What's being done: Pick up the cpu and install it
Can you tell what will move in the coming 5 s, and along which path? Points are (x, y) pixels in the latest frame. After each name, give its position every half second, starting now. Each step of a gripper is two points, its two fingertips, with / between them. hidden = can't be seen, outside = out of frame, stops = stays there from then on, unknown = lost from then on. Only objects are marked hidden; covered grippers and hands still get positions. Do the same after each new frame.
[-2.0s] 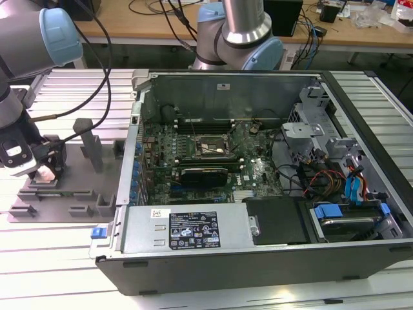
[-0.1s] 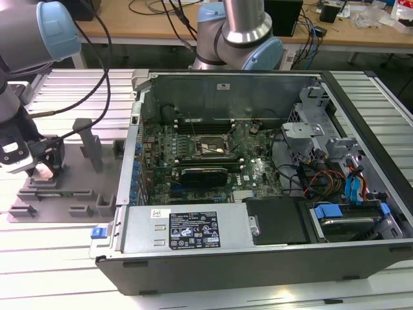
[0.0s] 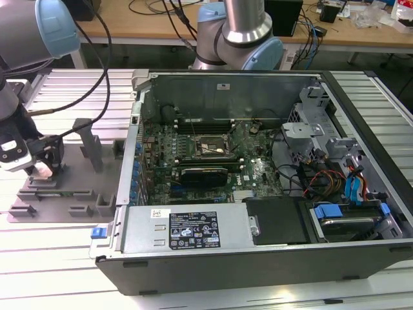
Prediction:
silver square CPU: (41, 172) (39, 169) (37, 166) (36, 164) (34, 161) (33, 159) (31, 157) (30, 155) (29, 153) (27, 152) (23, 146)
gripper: (59, 175)/(38, 176) (57, 172)/(35, 172) (55, 169)/(33, 170) (54, 167)/(32, 168) (52, 165)/(30, 165) (51, 163)/(28, 164) (50, 161)/(27, 162) (49, 159)/(25, 160) (48, 158)/(24, 158) (46, 155)/(23, 156) (44, 152)/(20, 153)

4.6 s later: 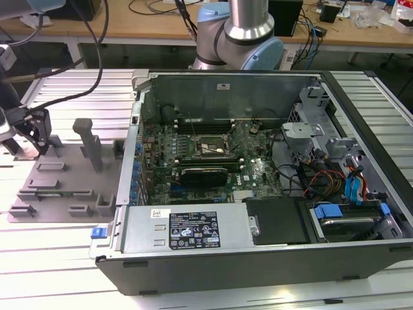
silver square CPU: (27, 151) (22, 144) (17, 137) (13, 130) (9, 122) (5, 115) (3, 107) (2, 100) (0, 93) (1, 89) (3, 88)
gripper: (46, 155)/(22, 156) (43, 150)/(19, 151) (38, 143)/(14, 144) (34, 136)/(8, 136) (30, 128)/(3, 129) (26, 121)/outside (21, 112)/outside (18, 106)/outside (16, 100)/outside (13, 94)/outside (17, 94)/outside

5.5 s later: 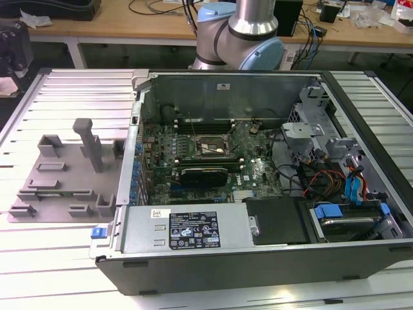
silver square CPU: (5, 87) (10, 87) (16, 87) (23, 87) (31, 87) (38, 87) (46, 87) (58, 87) (68, 87) (76, 87) (91, 86)
gripper: (27, 94)/outside (34, 94)/(5, 94) (40, 94)/(11, 94) (45, 94)/(17, 94) (54, 94)/(25, 94) (61, 94)/(32, 94) (67, 94)/(39, 94) (80, 94)/(52, 94) (88, 93)/(59, 94) (95, 93)/(67, 94) (104, 93)/(76, 93)

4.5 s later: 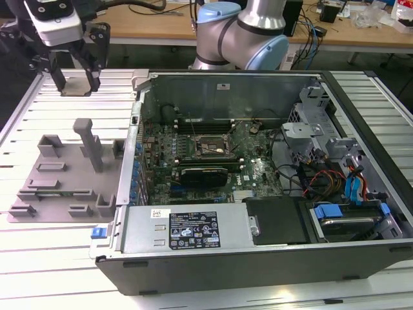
silver square CPU: (76, 87) (91, 86) (105, 86) (118, 86) (128, 86) (137, 86) (147, 86) (156, 86) (164, 86) (172, 86) (179, 86)
gripper: (95, 93)/(67, 94) (104, 93)/(76, 93) (121, 93)/(93, 93) (135, 93)/(107, 93) (143, 93)/(116, 93) (153, 92)/(126, 93) (162, 92)/(135, 93) (171, 92)/(144, 93) (178, 92)/(151, 92) (187, 92)/(160, 92) (195, 92)/(168, 92)

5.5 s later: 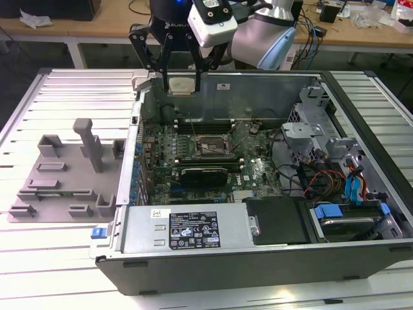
silver square CPU: (181, 86) (183, 89) (186, 93) (190, 98) (196, 100) (203, 103) (209, 105) (213, 109) stops
gripper: (195, 92)/(169, 92) (197, 95)/(171, 96) (199, 99)/(173, 99) (203, 103)/(178, 103) (210, 106)/(185, 106) (218, 109)/(194, 109) (222, 110)/(198, 111) (228, 114)/(204, 114) stops

